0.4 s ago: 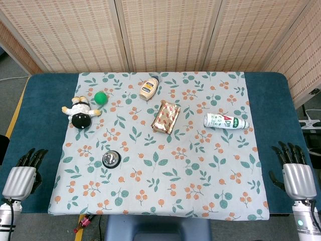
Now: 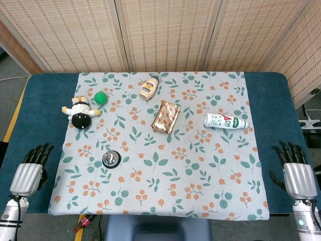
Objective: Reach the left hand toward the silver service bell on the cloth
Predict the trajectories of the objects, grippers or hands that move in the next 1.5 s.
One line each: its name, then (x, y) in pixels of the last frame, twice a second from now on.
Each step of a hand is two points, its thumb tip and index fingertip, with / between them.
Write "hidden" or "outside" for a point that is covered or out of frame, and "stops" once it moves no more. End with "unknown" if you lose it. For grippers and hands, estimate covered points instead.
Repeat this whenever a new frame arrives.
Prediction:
left robot hand: (44, 169)/(53, 147) (93, 159)/(104, 139) (116, 165)/(127, 148) (115, 165)/(125, 148)

